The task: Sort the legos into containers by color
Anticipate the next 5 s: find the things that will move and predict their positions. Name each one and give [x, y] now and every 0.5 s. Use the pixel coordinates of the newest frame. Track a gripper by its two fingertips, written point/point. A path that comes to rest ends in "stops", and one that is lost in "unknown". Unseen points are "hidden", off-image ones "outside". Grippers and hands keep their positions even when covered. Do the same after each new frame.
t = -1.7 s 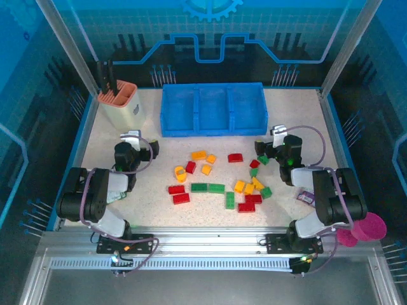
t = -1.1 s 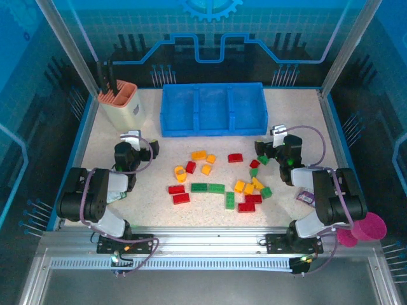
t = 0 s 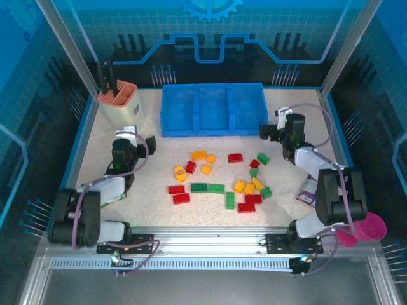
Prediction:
long red brick: [235, 158] [235, 158] [235, 158] [235, 158] [235, 159] [237, 145] [243, 120] [247, 115] [250, 110] stops
robot's left gripper: [128, 138]/[150, 136] [134, 108]/[158, 108] [146, 126]/[167, 128] [146, 127]/[167, 131] [146, 129]/[167, 133] [145, 129]/[166, 132] [142, 127]/[164, 129] stops
robot's right gripper: [264, 127]/[285, 125] [227, 137]/[243, 131] [225, 152]/[230, 135] [232, 167]/[233, 148] [234, 167]/[234, 156] [234, 156]/[235, 150] [244, 112]/[247, 106] [246, 105]/[249, 101] [244, 110]/[252, 100] [245, 116]/[257, 108] [258, 156]/[272, 154]

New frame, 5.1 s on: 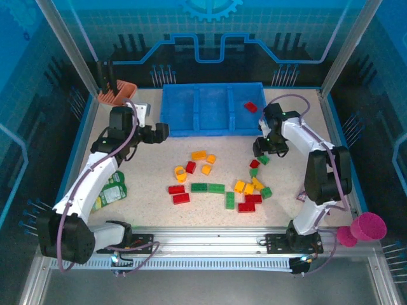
robot's left gripper: [144, 125]/[166, 127] [147, 130]/[168, 132] [147, 130]/[168, 132] [147, 130]/[168, 132] [143, 126]/[165, 129] [144, 127]/[166, 130] [145, 128]/[167, 131] [146, 128]/[167, 131] [145, 129]/[167, 131] [160, 137]/[181, 142] [173, 146]/[193, 153]
robot's right gripper: [258, 155]/[272, 153] [259, 159]/[271, 157] [263, 162]/[269, 161] [248, 134]/[253, 132] [217, 118]/[221, 116] [211, 125]/[214, 122] [208, 127]/[214, 122] [207, 121]/[215, 116] [210, 149]/[220, 148] [217, 168]/[230, 167] [254, 191]/[270, 191]

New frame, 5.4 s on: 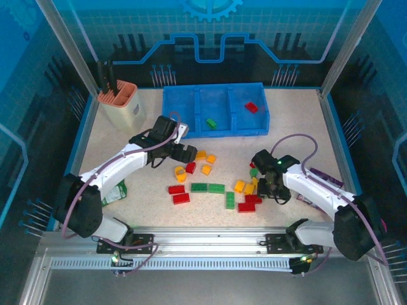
small green brick: [266, 193] [265, 193] hidden hidden hidden hidden hidden [207, 128] stops
robot's left gripper: [173, 146]/[193, 153] [173, 145]/[193, 153] [180, 152]/[199, 161] [193, 163]/[211, 173] [197, 168]/[213, 176] [201, 166]/[214, 173] [204, 168]/[212, 172] [200, 166]/[206, 169] [183, 115]/[189, 116] [180, 114]/[186, 115] [178, 116]/[187, 116]
robot's right gripper: [264, 195]/[280, 196] [264, 194]/[273, 194] [258, 168]/[264, 167] [223, 111]/[228, 109] [210, 117]/[214, 115] [207, 120]/[214, 116] [203, 111]/[212, 106] [224, 120]/[235, 114] [240, 135]/[253, 131] [246, 157]/[259, 155] [243, 156]/[257, 154]

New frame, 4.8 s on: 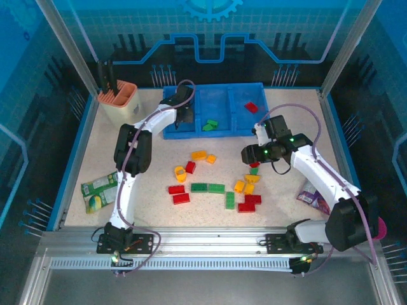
small yellow square brick: hidden [184, 121] [184, 121] [184, 121] [184, 121] [184, 121] [184, 121] hidden [185, 117] [190, 106] [189, 106]
rounded yellow brick: [181, 174] [181, 174] [181, 174] [181, 174] [181, 174] [180, 174] [179, 173] hidden hidden [179, 119] [179, 119]
robot's left gripper: [179, 116]/[186, 117] [176, 117]/[186, 118] [163, 112]/[177, 114] [159, 163]/[174, 161] [170, 175]/[186, 172] [173, 178]/[188, 176] [175, 176]/[183, 175] [179, 124]/[187, 125] [174, 117]/[182, 117] [172, 117]/[185, 117] [167, 112]/[181, 114]
robot's right gripper: [244, 157]/[258, 155] [242, 156]/[256, 154] [233, 155]/[248, 150] [227, 151]/[242, 146] [225, 153]/[241, 147] [225, 154]/[241, 148] [224, 155]/[240, 150] [224, 158]/[239, 152] [225, 166]/[241, 158] [226, 175]/[242, 168] [220, 170]/[236, 162]

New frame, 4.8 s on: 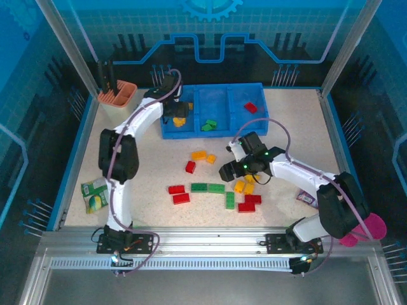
long yellow brick: [199, 155] [199, 155] [199, 155] [199, 155] [196, 148] [189, 130] [182, 112] [180, 109] [180, 109] [180, 110] hidden
short red brick: [191, 167] [191, 167] [191, 167] [191, 167] [190, 168] [187, 170] [184, 172] stops
robot's left gripper: [169, 112]/[183, 112] [172, 137]/[184, 142] [190, 146]/[198, 157] [195, 149]/[201, 160] [195, 153]/[199, 161] [190, 161]/[193, 166] [175, 119]/[180, 122] [176, 105]/[181, 106] [173, 109]/[180, 111] [172, 113]/[181, 116] [174, 121]/[186, 124]
robot's right gripper: [223, 174]/[238, 167] [222, 165]/[238, 157] [230, 162]/[247, 153] [237, 167]/[255, 159] [237, 169]/[254, 162] [236, 169]/[253, 162] [234, 168]/[251, 161] [234, 165]/[250, 157] [235, 163]/[252, 156] [234, 162]/[252, 155] [233, 159]/[251, 152]

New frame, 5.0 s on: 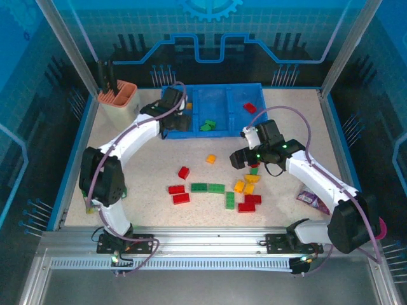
robot's left gripper: [174, 120]/[185, 123] [198, 152]/[210, 156] [207, 156]/[219, 160] [209, 155]/[219, 158] [206, 157]/[217, 161] [208, 158]/[213, 159] [185, 123]/[190, 123] [176, 109]/[180, 109] [178, 105]/[183, 106] [176, 107]/[183, 108] [173, 104]/[183, 105]
robot's right gripper: [233, 159]/[251, 152] [235, 159]/[253, 151] [243, 157]/[262, 150] [244, 159]/[263, 152] [244, 158]/[263, 151] [244, 158]/[262, 152] [252, 155]/[269, 153] [249, 157]/[264, 158] [249, 160]/[264, 162] [250, 163]/[262, 165] [252, 164]/[259, 165]

